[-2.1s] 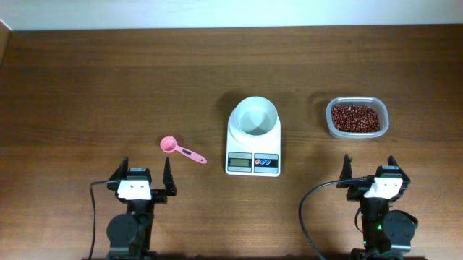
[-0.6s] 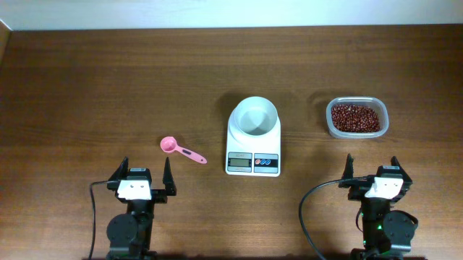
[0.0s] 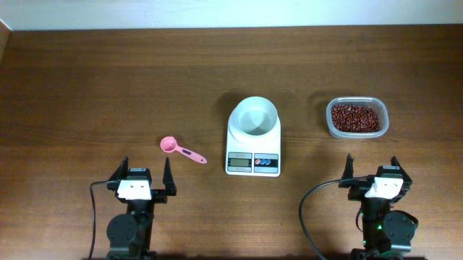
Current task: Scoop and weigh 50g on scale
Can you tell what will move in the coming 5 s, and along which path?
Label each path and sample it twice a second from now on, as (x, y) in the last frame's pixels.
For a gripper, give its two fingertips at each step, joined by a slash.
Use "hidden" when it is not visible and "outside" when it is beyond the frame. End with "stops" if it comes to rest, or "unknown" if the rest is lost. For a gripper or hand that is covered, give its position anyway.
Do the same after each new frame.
robot's left gripper: (128, 159)/(167, 159) (128, 159)/(167, 159) (128, 158)/(167, 159) (108, 148)/(154, 148) (90, 145)/(141, 142) (90, 118)/(141, 116) (112, 104)/(157, 105) (130, 118)/(170, 119) (142, 126)/(179, 127) (149, 135)/(184, 134) (148, 154)/(175, 132)

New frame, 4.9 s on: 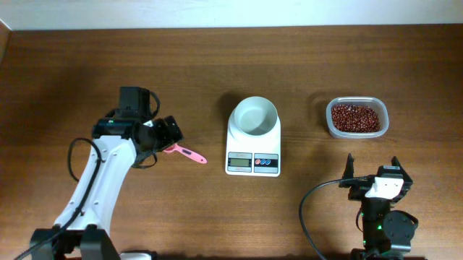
pink measuring scoop: (181, 149) (181, 149) (181, 149) (182, 149) (180, 152) (182, 150) (188, 150) (194, 151) (199, 149) (203, 145) (206, 142)
robot's left gripper: (148, 153)/(178, 135) (147, 153)/(169, 131) (153, 159)/(172, 142) (156, 159)/(172, 144) (160, 156)/(168, 148) (164, 151)/(164, 151) (164, 151)/(164, 151) (171, 156)/(171, 156) (192, 151)/(192, 150) stops
robot's right gripper: (351, 155)/(392, 158) (351, 155)/(392, 158) (351, 155)/(392, 158) (351, 155)/(392, 158) (351, 155)/(392, 158) (351, 155)/(392, 158) (351, 155)/(392, 158) (351, 155)/(392, 158) (351, 153)/(388, 159) (336, 154)/(348, 157) (340, 156)/(361, 148)

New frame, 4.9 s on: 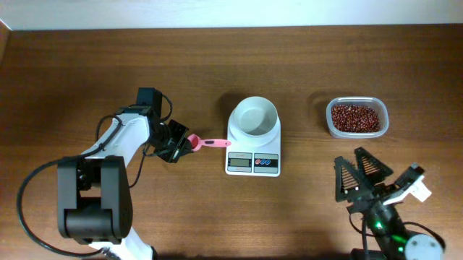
pink measuring scoop: (206, 143) (206, 139) (210, 153) (215, 158) (220, 160) (222, 162) (222, 162) (223, 161) (244, 158) (293, 150) (328, 143)
robot's left gripper: (193, 150)/(194, 150) (186, 139)/(186, 139) (190, 154)/(190, 154) (199, 164)/(199, 164) (206, 168)/(206, 168) (209, 170)/(209, 170) (209, 170)/(209, 170) (206, 177)/(212, 164) (192, 185)/(211, 151) (187, 183)/(206, 150) (218, 171)/(222, 167)
robot's right gripper: (339, 157)/(357, 149) (310, 140)/(325, 139) (252, 158)/(263, 157) (225, 160)/(237, 163) (228, 156)/(236, 161) (230, 157)/(234, 160) (230, 161)/(232, 163) (230, 162)/(231, 163) (236, 166)/(237, 166) (289, 159)/(289, 159) (334, 152)/(334, 152)

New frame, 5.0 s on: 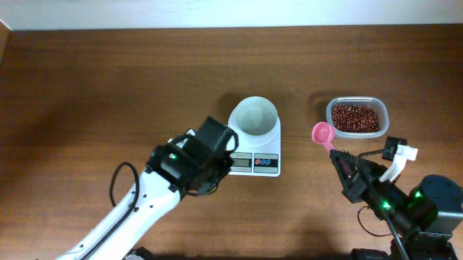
pink measuring scoop: (328, 143) (340, 139) (351, 135) (347, 134) (347, 134) (347, 134) (362, 129) (374, 121) (370, 121) (377, 126) (373, 118)
robot's left gripper: (218, 171)/(222, 167) (234, 151)/(234, 151) (261, 164)/(261, 164) (259, 157)/(259, 157) (258, 160)/(258, 160) stops
robot's right gripper: (334, 152)/(334, 152) (345, 147)/(345, 147) (354, 144)/(354, 144) (349, 140)/(349, 140) (348, 140)/(349, 140) (348, 140)/(349, 140) (361, 136)/(361, 136) (373, 124)/(373, 124) (366, 125)/(366, 125) (375, 128)/(376, 128) (379, 119)/(379, 119)

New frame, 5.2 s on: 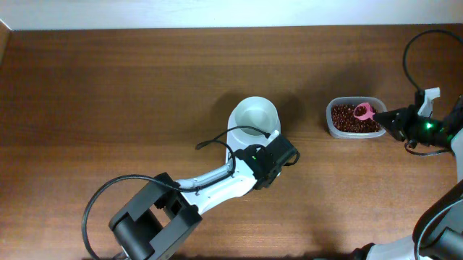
pink measuring scoop: (372, 116) (362, 109) (358, 101) (356, 94) (354, 93) (354, 94) (354, 95) stops
robot's left gripper: (260, 162)/(260, 162) (259, 162)/(259, 162) (259, 162)/(259, 162) (259, 162)/(259, 162) (258, 160)/(258, 160) (260, 158)/(260, 158) (260, 160)/(260, 160) (260, 160)/(260, 160) (256, 159)/(256, 159) (247, 157)/(247, 157) (256, 162)/(256, 162)
robot's right gripper: (375, 117)/(375, 117) (369, 112)/(369, 112) (370, 103)/(370, 103) (363, 100)/(363, 100) (363, 100)/(363, 100) (363, 100)/(363, 101) (362, 102)/(362, 102) stops

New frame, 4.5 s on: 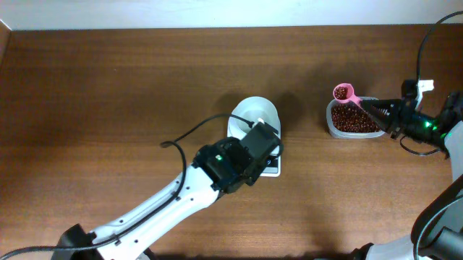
pink measuring scoop: (353, 98) (353, 99) (353, 100) (353, 100) (353, 100) (352, 102) (352, 103) (352, 104) (351, 105) (326, 105) (289, 105)
robot's left gripper: (247, 157)/(247, 157) (256, 162)/(256, 162) (260, 161)/(260, 161) (260, 160)/(260, 160) (250, 162)/(252, 163) (205, 132)/(233, 159) (191, 141)/(209, 176) (189, 140)/(207, 175) stops
robot's right gripper: (361, 104)/(361, 104) (361, 104)/(361, 105) (361, 105)/(361, 105) (361, 105)/(361, 105) (361, 105)/(361, 106) (360, 107)/(360, 107) (359, 109)/(359, 109) (359, 109)/(359, 109) (359, 110)/(359, 110) (331, 110)/(331, 110) (291, 106)/(291, 106)

